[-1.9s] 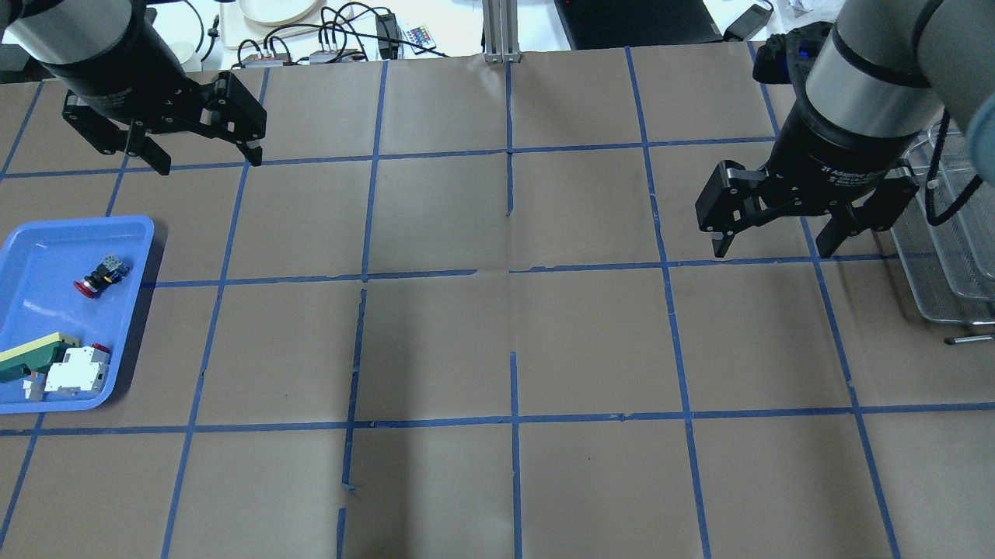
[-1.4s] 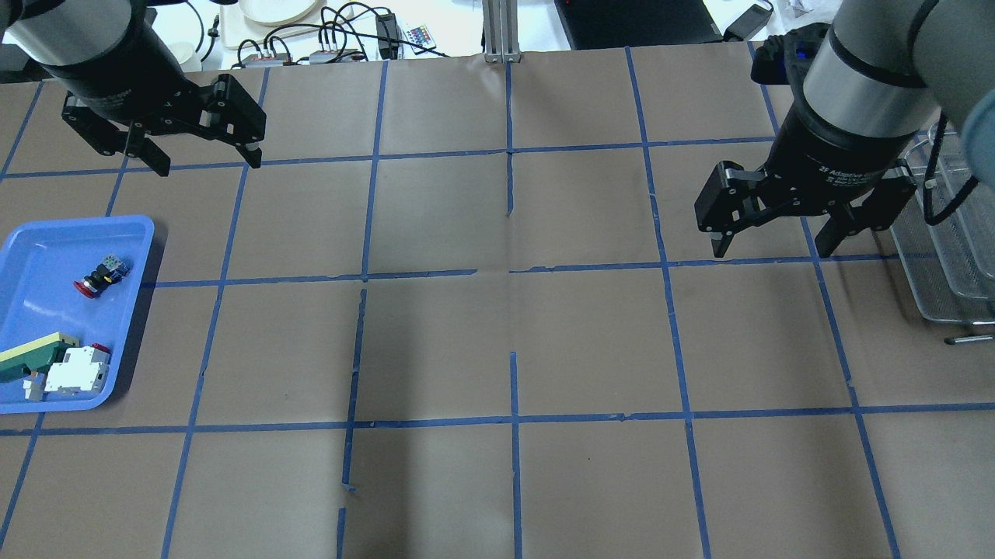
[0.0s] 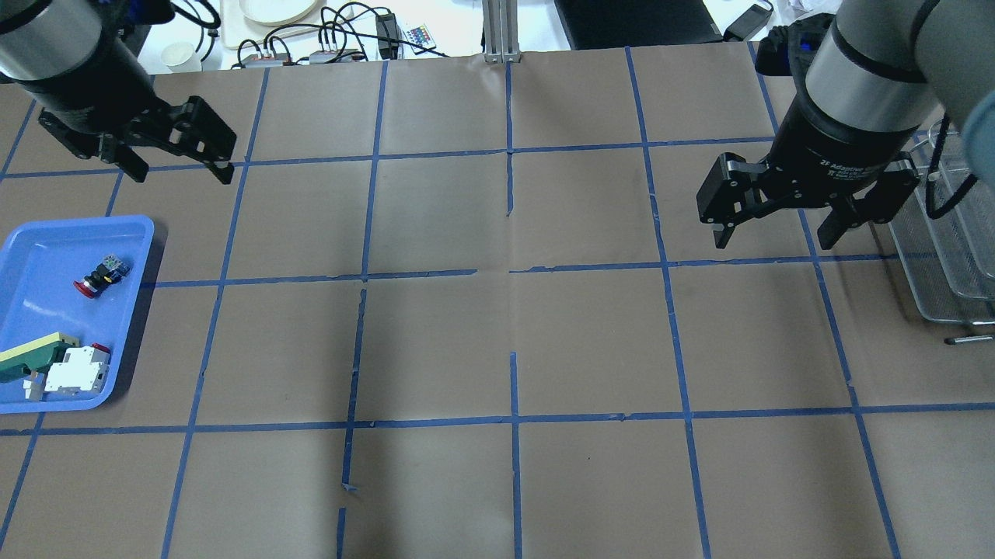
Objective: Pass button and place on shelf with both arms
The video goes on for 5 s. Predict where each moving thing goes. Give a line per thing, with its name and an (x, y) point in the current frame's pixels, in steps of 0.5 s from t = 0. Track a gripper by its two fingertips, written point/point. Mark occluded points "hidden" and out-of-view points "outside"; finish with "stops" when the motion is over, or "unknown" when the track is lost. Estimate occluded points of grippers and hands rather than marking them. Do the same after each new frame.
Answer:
red-capped push button: (101, 276) (101, 276) (101, 276) (101, 276) (101, 276) (101, 276) (101, 276) (93, 268) (128, 223) (257, 210) (367, 212)
robot's left gripper: (137, 177)/(214, 179) (56, 190)/(111, 194) (22, 215)/(61, 235) (50, 245)/(81, 271) (66, 267)/(99, 292) (74, 274)/(105, 298) (83, 279)/(104, 294) (75, 269)/(90, 279) (110, 229)/(123, 242) (245, 209)/(255, 229) (350, 203)/(357, 230)
robot's right gripper: (725, 240)/(822, 241) (725, 233)/(821, 235) (724, 227)/(820, 229) (718, 244)/(811, 246) (714, 232)/(805, 238) (663, 221)/(745, 254) (607, 203)/(674, 261) (550, 168)/(592, 247) (544, 145)/(568, 231) (543, 144)/(564, 231) (553, 141)/(566, 222)

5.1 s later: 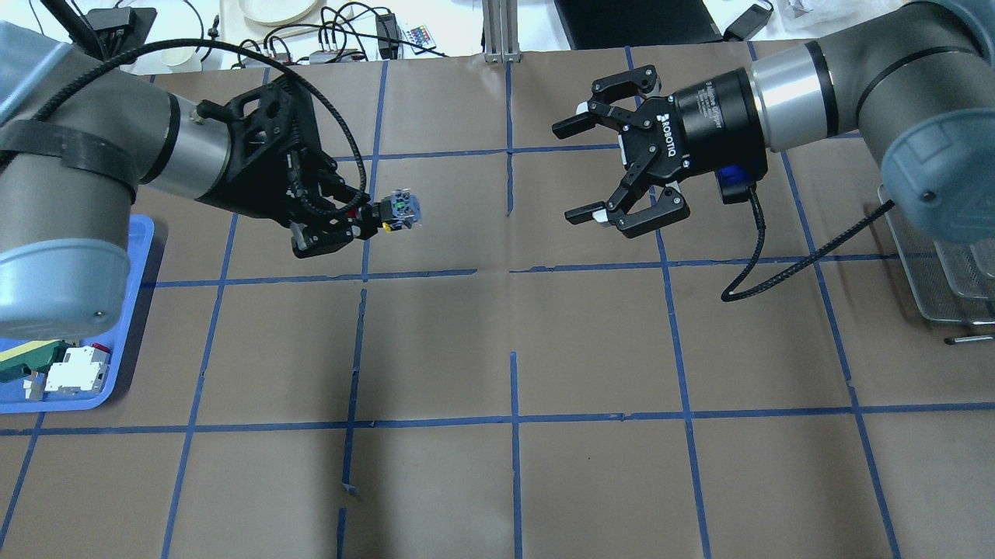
red-capped push button: (386, 213) (446, 207) (485, 204) (500, 203) (503, 202) (503, 199) (504, 198) (504, 199) (505, 200) (505, 208) (513, 214)
robot's left gripper: (367, 203)/(373, 231) (439, 200)/(446, 230) (469, 188)/(477, 218) (483, 192)/(491, 223) (484, 192)/(491, 222) (485, 187)/(493, 217) (485, 185)/(493, 216) (485, 185)/(493, 216) (484, 182)/(494, 213) (471, 165)/(496, 228) (466, 161)/(494, 229)
robot's right gripper: (557, 138)/(569, 216) (566, 126)/(570, 196) (550, 139)/(556, 210) (539, 158)/(549, 227) (533, 168)/(545, 237) (525, 176)/(537, 245) (520, 181)/(533, 250) (517, 188)/(529, 248) (516, 186)/(527, 243) (515, 197)/(521, 229) (518, 196)/(524, 227)

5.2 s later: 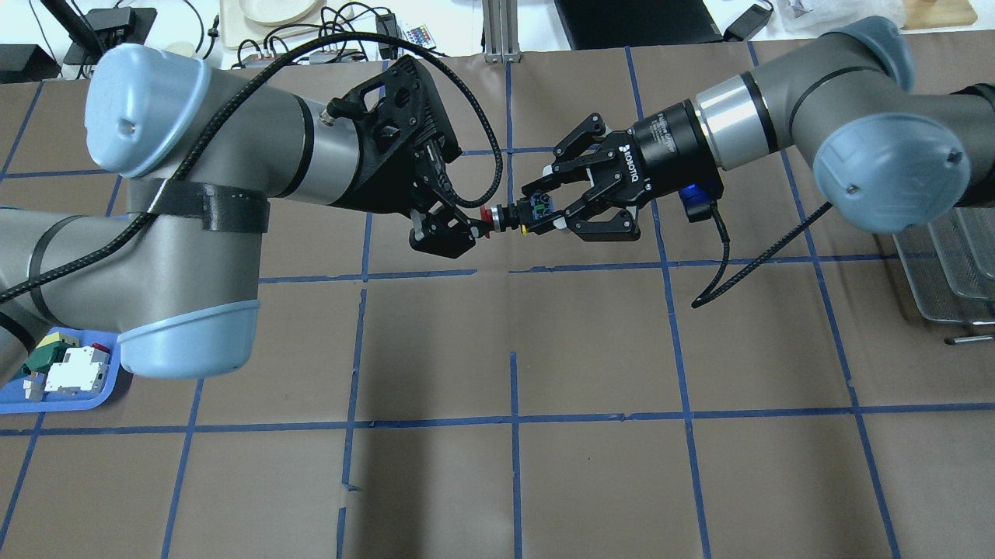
red-capped push button: (518, 214) (629, 214) (701, 214) hidden hidden hidden hidden hidden hidden hidden hidden
robot's left gripper: (461, 158)/(490, 226) (396, 147)/(435, 204) (295, 179)/(342, 219) (211, 161)/(274, 185) (150, 153)/(228, 167) (159, 160)/(239, 164) stops
robot's right gripper: (530, 195)/(536, 227) (602, 182)/(615, 212) (785, 199)/(815, 221) (993, 197)/outside outside outside outside outside outside (874, 149)/(978, 153) (731, 232)/(833, 233)

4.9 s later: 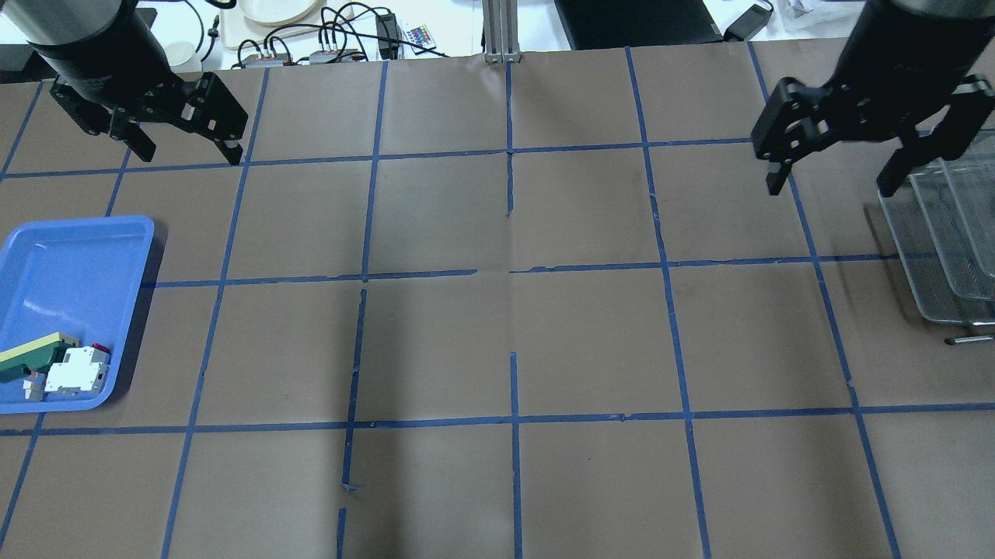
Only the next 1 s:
robot's right gripper: (741, 221)/(844, 222) (699, 261)/(796, 264) (704, 245)/(798, 251)

